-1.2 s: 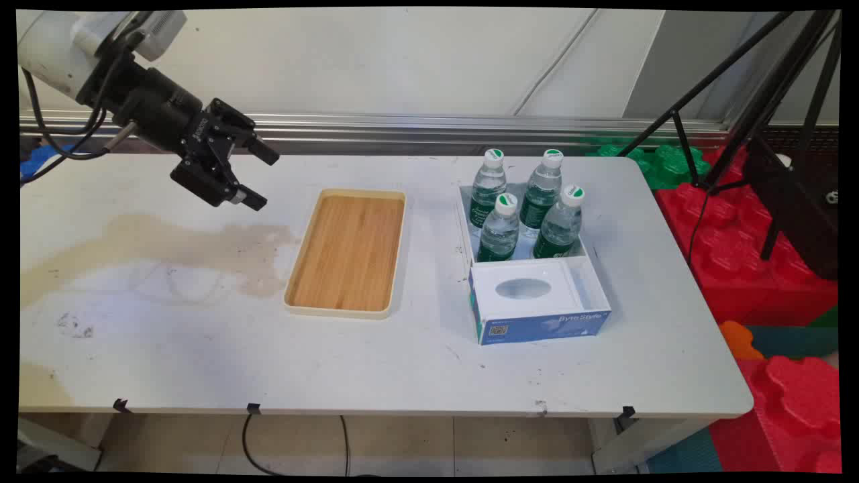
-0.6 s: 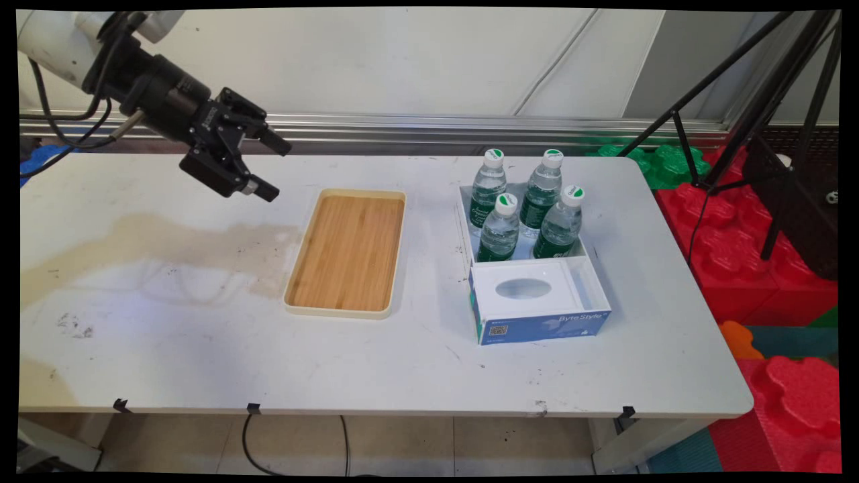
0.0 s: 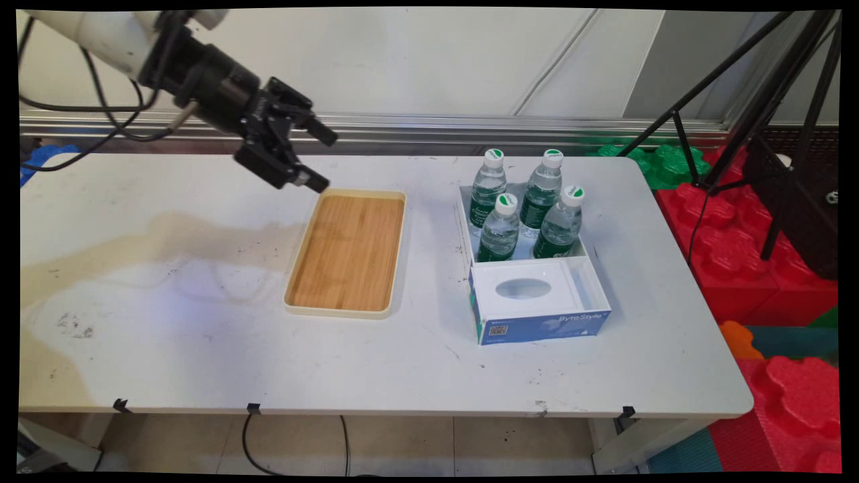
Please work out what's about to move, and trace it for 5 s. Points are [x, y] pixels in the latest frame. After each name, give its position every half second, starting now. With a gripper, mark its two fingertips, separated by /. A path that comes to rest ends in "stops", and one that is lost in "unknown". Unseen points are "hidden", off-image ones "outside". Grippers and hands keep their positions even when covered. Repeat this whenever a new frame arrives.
green-labelled water bottle: [498, 240] [498, 240] [498, 240] [498, 240] [498, 240] [498, 240] [499, 238] [502, 237] [503, 227] [497, 208] [486, 190]
black robot gripper: [325, 186]/[334, 140] [369, 201]/[375, 154] [412, 216]/[415, 169] [450, 230]/[449, 184] [473, 244]/[471, 199] [491, 253]/[490, 211] [507, 251]/[504, 218] [511, 250]/[509, 220] [514, 240]/[510, 209] [509, 222]/[504, 191] [499, 205]/[493, 174]

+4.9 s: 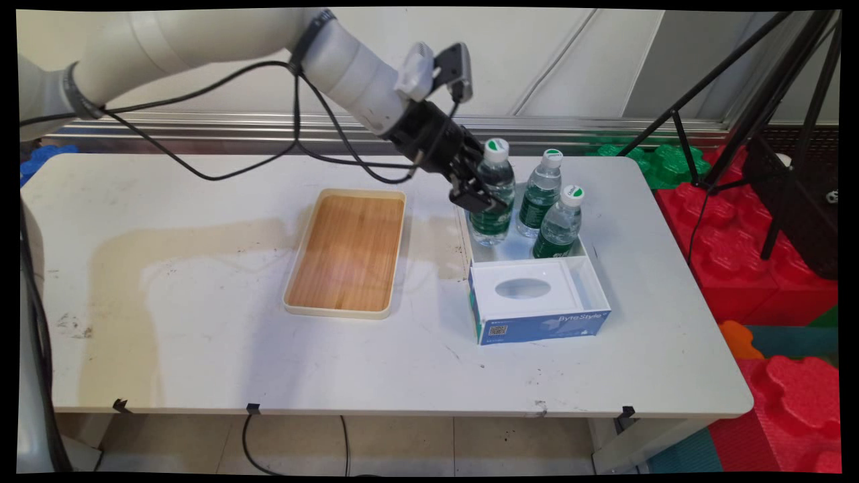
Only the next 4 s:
green-labelled water bottle: [493, 193] [468, 181] [420, 181] [374, 203] [354, 227] [354, 244] [361, 252] [359, 257] [358, 262]
black robot gripper: [505, 208]/[499, 177] [480, 196]/[475, 165] [428, 196]/[428, 164] [378, 217]/[380, 185] [359, 240]/[362, 208] [360, 256]/[362, 223] [367, 265]/[369, 231] [366, 272]/[368, 234] [365, 279]/[368, 237]

